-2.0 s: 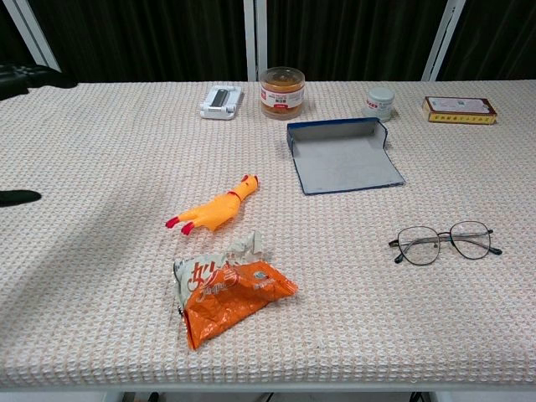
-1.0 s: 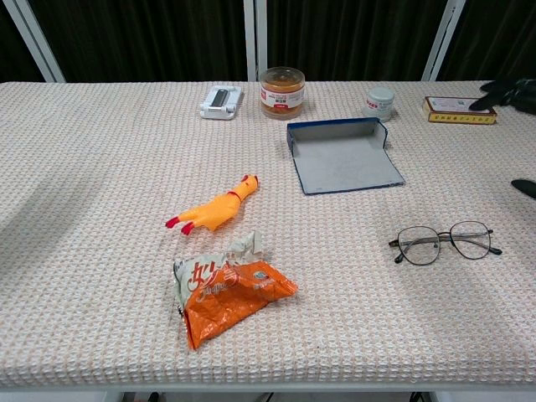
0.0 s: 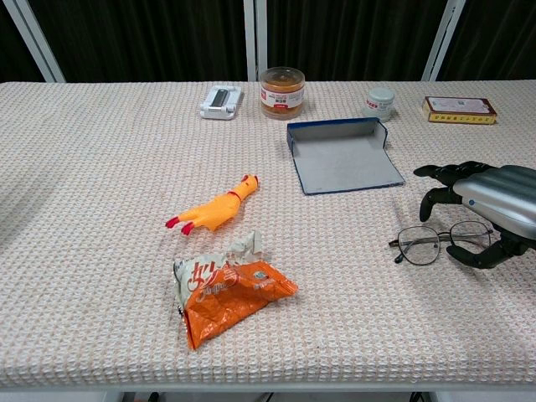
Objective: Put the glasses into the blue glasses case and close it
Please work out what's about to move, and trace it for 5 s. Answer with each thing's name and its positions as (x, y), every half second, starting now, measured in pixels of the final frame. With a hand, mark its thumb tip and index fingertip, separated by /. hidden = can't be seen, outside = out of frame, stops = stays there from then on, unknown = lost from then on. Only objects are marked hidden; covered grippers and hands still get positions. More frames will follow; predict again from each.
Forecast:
black wire-frame glasses: (445, 243) (445, 243) (444, 243) (442, 239) (418, 203) (370, 159) (340, 143) (330, 146) stops
right robot hand: (448, 249)/(423, 219) (443, 241)/(433, 232) (441, 241)/(441, 237) (441, 234)/(440, 229) (417, 200)/(417, 195) (367, 154)/(368, 150) (337, 140)/(338, 135) (326, 140)/(322, 135) (334, 142)/(325, 130) (341, 146)/(329, 136) (339, 143)/(330, 148)

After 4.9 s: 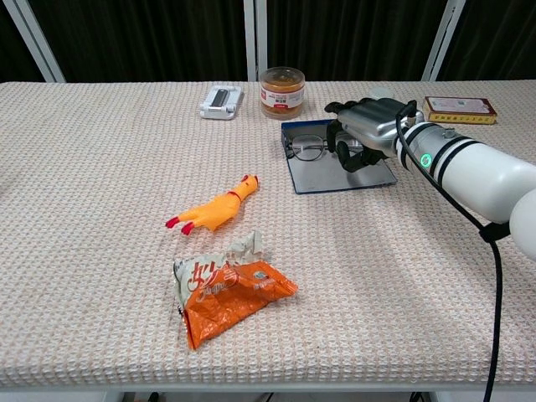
black wire-frame glasses: (329, 147) (327, 143) (325, 139) (325, 138) (325, 138) (322, 136) (322, 136) (324, 137) (325, 139) hidden hidden
blue glasses case: (337, 156) (337, 156) (337, 156) (337, 156) (337, 156) (332, 150) (329, 143) (331, 146) (335, 147) (360, 159) (404, 180)
right robot hand: (341, 144)/(332, 150) (332, 137)/(324, 140) (335, 141)/(319, 129) (363, 180)/(334, 133) (367, 191)/(338, 146) (356, 183)/(336, 159) (348, 166)/(333, 158) (349, 174)/(337, 162) (352, 163)/(345, 151) (381, 160)/(374, 139) (425, 170)/(419, 148)

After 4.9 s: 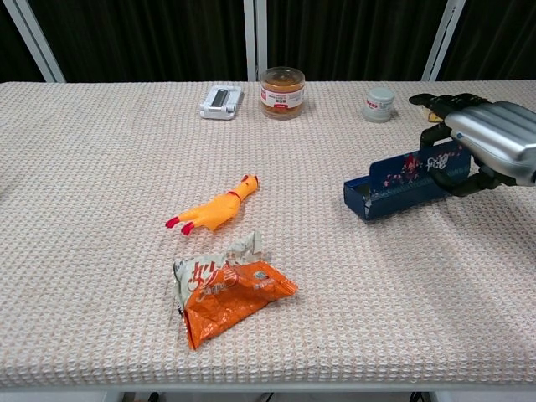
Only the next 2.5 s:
blue glasses case: (408, 181) (387, 177) (374, 175) stops
right robot hand: (430, 171)/(425, 149) (404, 166)/(397, 145) (387, 165)/(370, 118) (385, 160)/(363, 91) outside outside

